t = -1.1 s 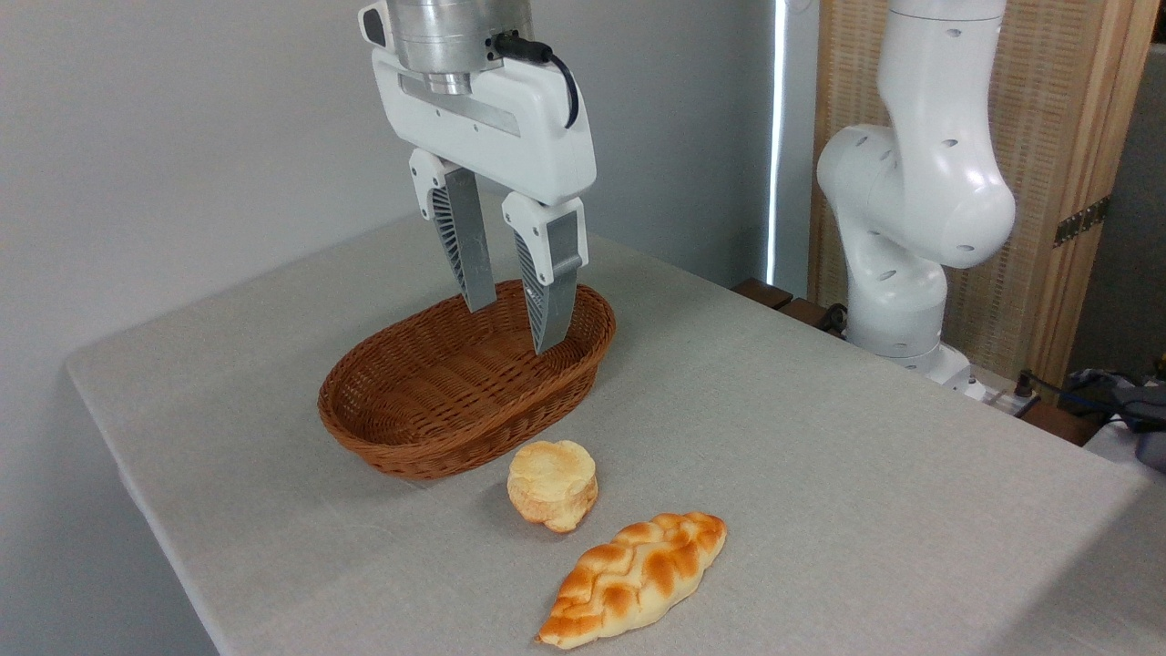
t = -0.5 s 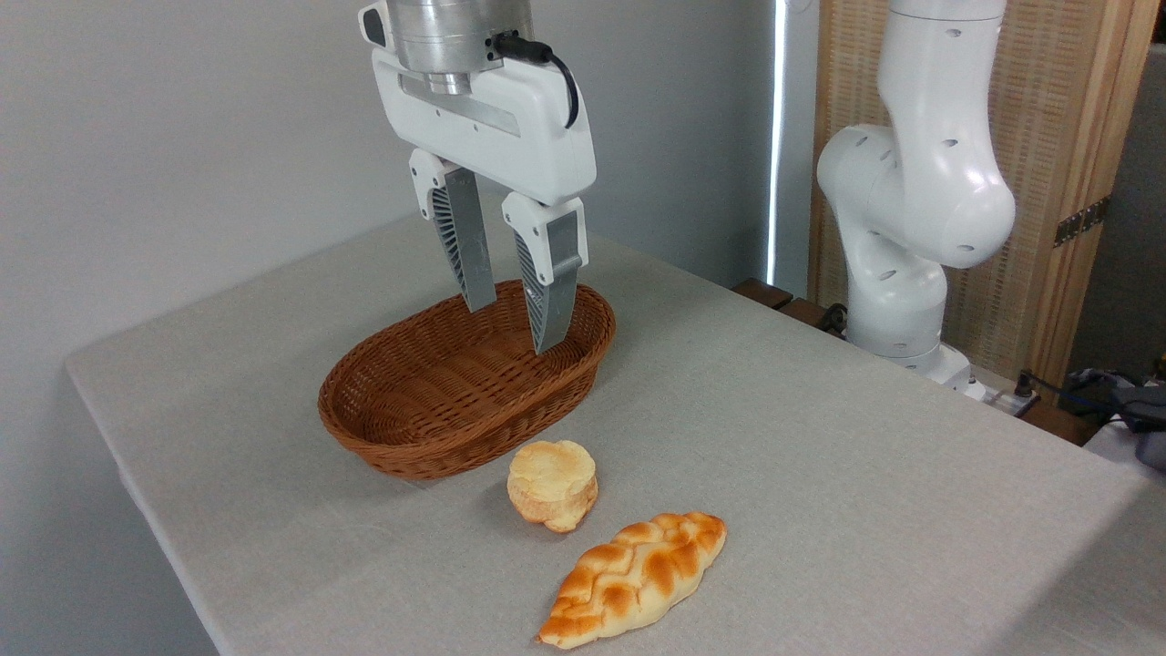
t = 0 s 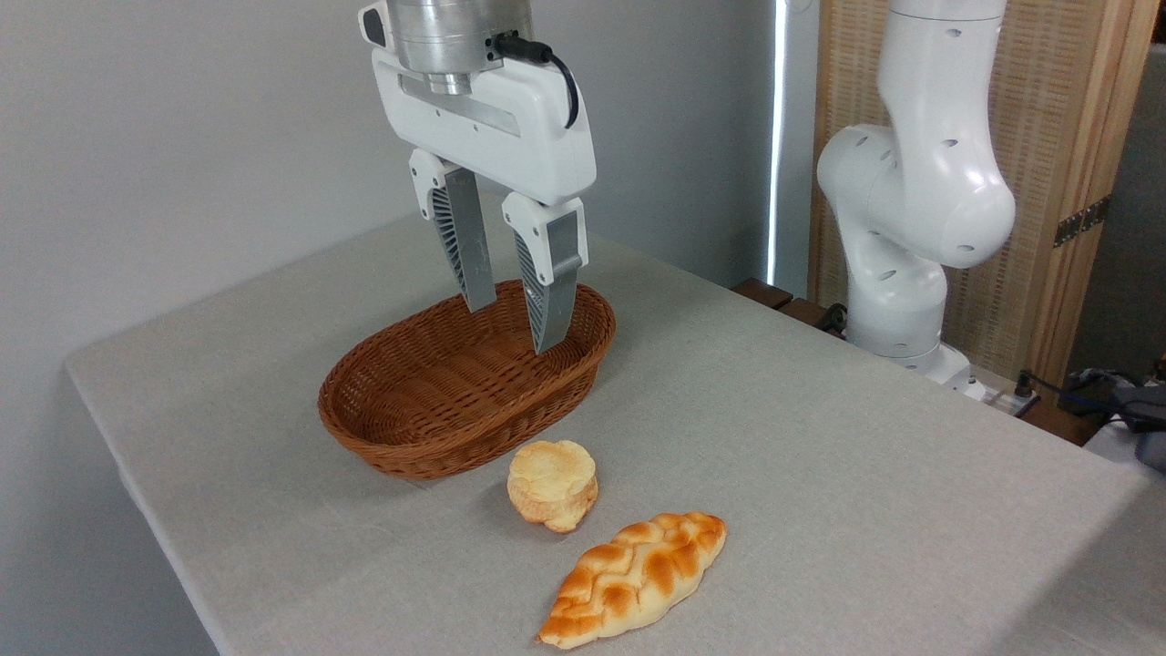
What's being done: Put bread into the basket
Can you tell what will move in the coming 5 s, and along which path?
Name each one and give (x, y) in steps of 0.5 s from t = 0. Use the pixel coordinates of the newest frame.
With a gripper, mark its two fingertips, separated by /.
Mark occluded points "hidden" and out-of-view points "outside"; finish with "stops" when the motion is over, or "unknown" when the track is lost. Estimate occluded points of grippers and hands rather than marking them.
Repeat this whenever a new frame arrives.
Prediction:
robot gripper: (545, 350)/(479, 308) (551, 363)/(487, 320) (558, 376)/(495, 331) (559, 394)/(506, 346) (541, 432)/(528, 375) (528, 481)/(554, 415) (534, 495)/(569, 431) (539, 508)/(585, 446) (540, 509)/(583, 449) stops

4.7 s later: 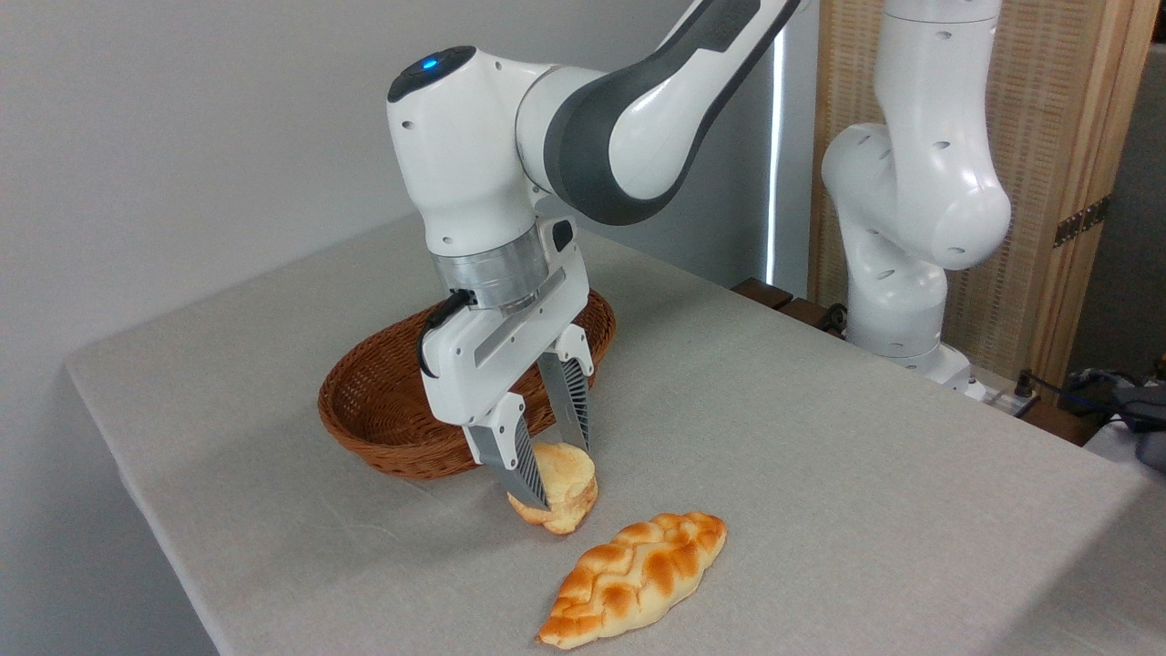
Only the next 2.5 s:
small round bread roll: (552, 487) (550, 485) (543, 434) (492, 385) (458, 361) (450, 377)
robot gripper: (541, 510)/(581, 452) (545, 496)/(572, 457) (547, 443)/(559, 410) (507, 397)/(499, 367) (490, 377)/(466, 342) (508, 394)/(474, 345)

